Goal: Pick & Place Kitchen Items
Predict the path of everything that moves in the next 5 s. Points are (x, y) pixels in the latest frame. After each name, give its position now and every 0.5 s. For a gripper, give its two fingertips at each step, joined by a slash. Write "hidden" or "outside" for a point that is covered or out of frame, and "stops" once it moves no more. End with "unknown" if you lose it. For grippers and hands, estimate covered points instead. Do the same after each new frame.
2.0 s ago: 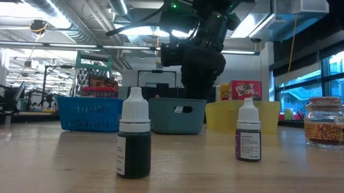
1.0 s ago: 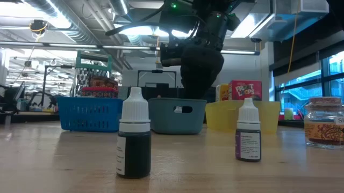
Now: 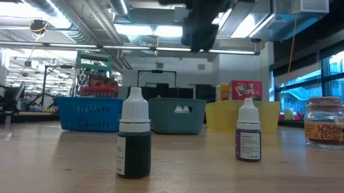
purple-label dropper bottle: (248, 131) (248, 131) (248, 131) (248, 131) (248, 131) (248, 131) (248, 131) (247, 131) (240, 130) (233, 129) (213, 81)
robot's right gripper: (198, 35)/(194, 51) (248, 21)/(227, 38) (255, 23)/(234, 40) (237, 35)/(219, 54) (245, 84)/(230, 93) (251, 94)/(235, 101) (261, 96)/(243, 103) (261, 135)/(240, 134) (249, 143)/(231, 140) (237, 141)/(228, 139) (229, 93)/(224, 93)

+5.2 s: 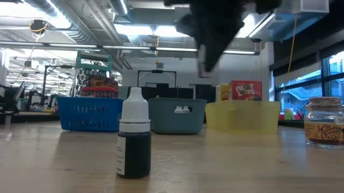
purple-label dropper bottle: (204, 62) (167, 63) (162, 79) hidden hidden hidden hidden hidden hidden hidden hidden
robot's right gripper: (208, 71)/(203, 71) (162, 64)/(160, 65) (166, 92)/(165, 92) (165, 93)/(165, 93) (166, 106)/(166, 106) (171, 112)/(170, 112) (169, 115)/(167, 115) (166, 115)/(164, 115) (166, 115)/(164, 115) (170, 111)/(167, 110) (171, 69)/(169, 72)

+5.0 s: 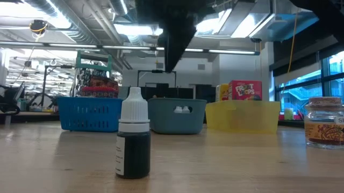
robot's right gripper: (171, 69)/(169, 72) (201, 18)/(199, 30) outside outside outside outside outside outside outside outside outside

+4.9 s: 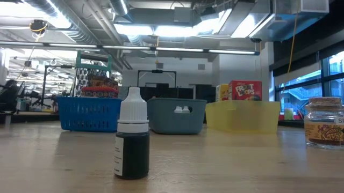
blue Frosted Flakes box: hidden hidden hidden hidden hidden hidden hidden hidden (258, 51) (252, 72) (246, 93)
red Froot Loops box: (245, 105) (245, 105) (245, 105) (245, 105) (245, 105) (245, 105) (245, 105) (245, 105) (243, 105) (237, 105) (232, 105)
robot's left gripper: outside outside outside outside outside outside outside (154, 8)/outside (141, 3)/outside (138, 28)/(129, 18) (142, 30)/(132, 19)
robot's right gripper: outside outside outside outside outside outside outside outside/(273, 9) (269, 49)/(256, 54) (266, 73)/(254, 76) (255, 90)/(244, 91)

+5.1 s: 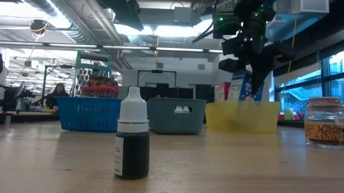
robot's left gripper: (142, 30)/(133, 19) (142, 30)/(133, 18) (141, 27)/(130, 15) (141, 27)/(130, 15) (133, 20)/(123, 5) (122, 9)/outside (117, 1)/outside outside (118, 13)/outside (130, 11)/outside (137, 9)/outside
robot's right gripper: (253, 93)/(242, 94) (251, 93)/(241, 94) (250, 92)/(238, 93) (251, 86)/(239, 88) (253, 47)/(240, 53) (293, 9)/(273, 22) outside outside outside/(290, 38) outside/(305, 77) outside/(298, 83)

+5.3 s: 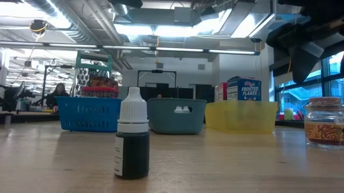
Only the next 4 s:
glass spice jar with cork lid: (326, 123) (326, 123) (326, 123) (326, 123) (326, 123) (326, 123) (324, 122) (305, 100) (281, 72)
robot's left gripper: (141, 5)/outside (139, 18)/(127, 4) (146, 21)/(133, 14) (159, 31)/(151, 27) (172, 38)/(165, 32) (174, 45)/(167, 39) (175, 44)/(169, 37) (185, 32)/(177, 20) (204, 46)/(200, 36)
robot's right gripper: outside/(298, 83) outside/(303, 83) outside/(306, 88) outside/(312, 108) outside/(308, 119) outside/(310, 120) (340, 117)/(310, 119) (337, 105)/(303, 109) (294, 59)/(266, 65)

